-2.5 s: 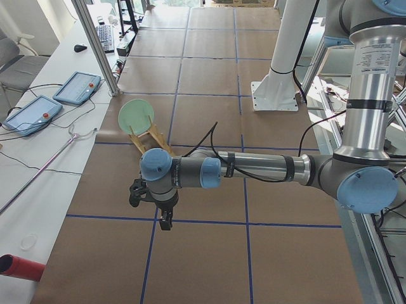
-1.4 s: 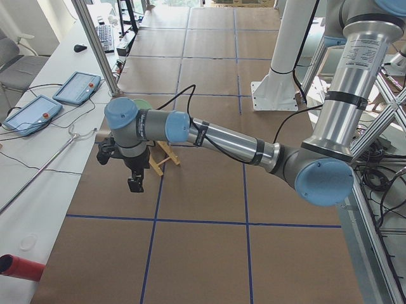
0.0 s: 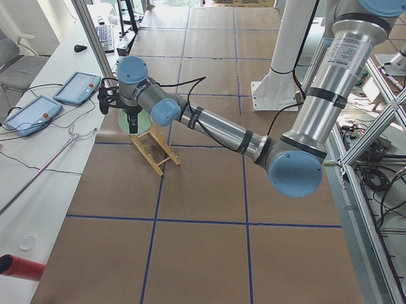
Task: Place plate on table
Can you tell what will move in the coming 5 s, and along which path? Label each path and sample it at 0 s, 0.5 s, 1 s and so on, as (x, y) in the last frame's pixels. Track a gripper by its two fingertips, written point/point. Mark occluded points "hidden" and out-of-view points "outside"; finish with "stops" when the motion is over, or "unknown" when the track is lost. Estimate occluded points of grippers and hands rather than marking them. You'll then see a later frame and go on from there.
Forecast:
black robot gripper: (133, 134)/(134, 130) (137, 128)/(138, 125) (141, 122)/(143, 119) (144, 117)/(146, 114) (142, 116)/(144, 113) (140, 114)/(143, 111) (139, 113)/(141, 110) (140, 112)/(141, 111) stops

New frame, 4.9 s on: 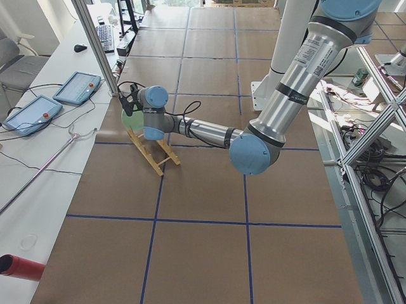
pale green plate: (138, 114) (138, 113) (135, 112) (129, 112) (133, 97) (138, 81) (145, 68) (160, 71) (174, 74) (182, 86) (190, 98)
black robot gripper: (142, 110)/(143, 109) (143, 110)/(144, 109) (139, 109)/(140, 108) (133, 108)/(134, 107) (137, 90)/(139, 89) (142, 71)/(144, 70) (149, 55)/(150, 54) (163, 58)/(165, 57) (178, 61)/(179, 60) (187, 73)/(189, 73) (195, 87)/(197, 87)

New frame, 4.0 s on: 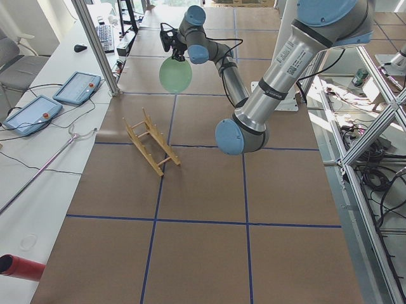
pale green plate: (176, 75) (183, 87) (190, 99) (192, 106) (193, 110) stops
long metal reacher stick: (43, 169) (43, 169) (43, 169) (43, 169) (43, 169) (43, 169) (43, 169) (33, 165) (20, 159) (8, 153) (8, 155)
black robot gripper: (179, 61)/(181, 60) (187, 75)/(189, 74) (196, 89)/(198, 88) (197, 89)/(199, 88) (196, 86)/(198, 83) (184, 84)/(185, 80) (162, 83)/(161, 79) (154, 118)/(153, 114) (154, 165)/(155, 162) (154, 209)/(156, 206) (156, 215)/(157, 212)

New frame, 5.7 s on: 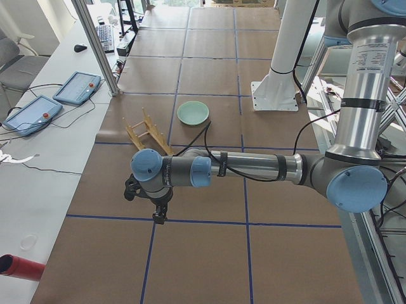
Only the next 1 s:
long metal reacher stick: (9, 159) (27, 179) (32, 183)

